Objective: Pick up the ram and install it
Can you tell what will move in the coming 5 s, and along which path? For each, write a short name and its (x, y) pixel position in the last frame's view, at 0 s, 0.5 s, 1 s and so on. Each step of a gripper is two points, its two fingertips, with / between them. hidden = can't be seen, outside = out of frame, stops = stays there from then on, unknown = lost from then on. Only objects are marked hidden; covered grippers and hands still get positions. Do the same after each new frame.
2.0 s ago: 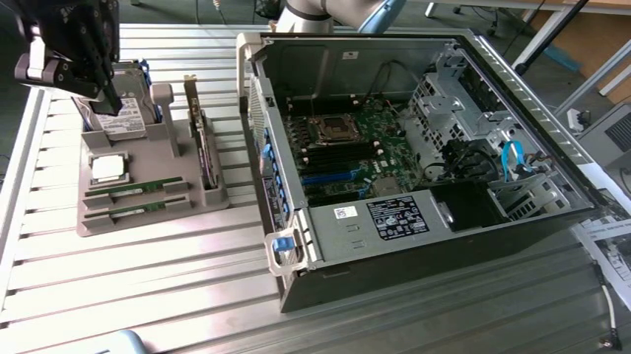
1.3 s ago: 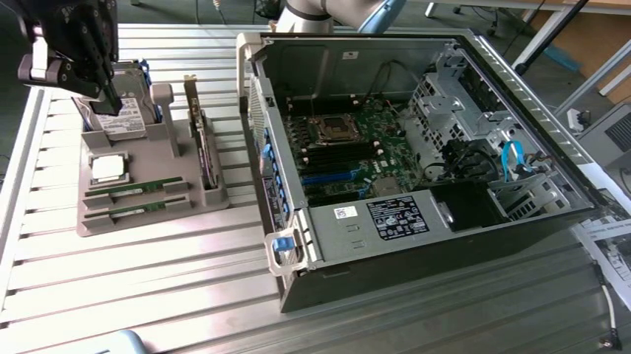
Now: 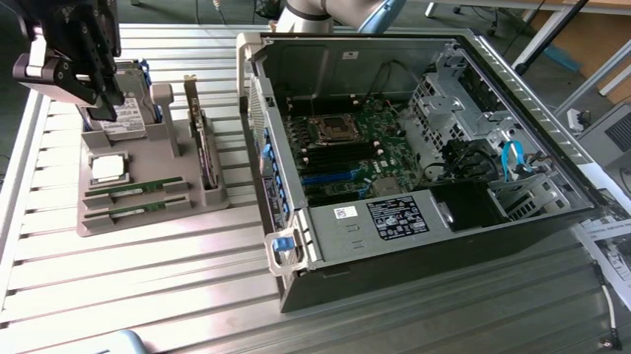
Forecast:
gripper: (95, 126)/(87, 133) (96, 124)/(85, 135) (96, 124)/(85, 135) (97, 125)/(85, 136) (98, 128)/(87, 138) (99, 130)/(88, 140) (100, 132)/(89, 142) (101, 133)/(90, 144) (102, 135)/(91, 146) stops

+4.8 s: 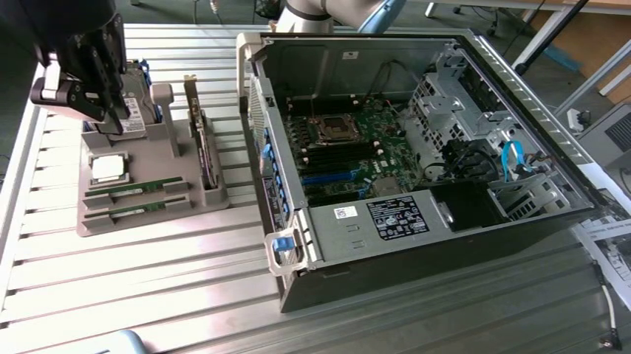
gripper: (103, 137)/(93, 148) (104, 139)/(93, 149) (105, 140)/(94, 151) (105, 141)/(95, 152) (106, 143)/(96, 154) (107, 144)/(96, 155) (107, 145)/(97, 155) stops

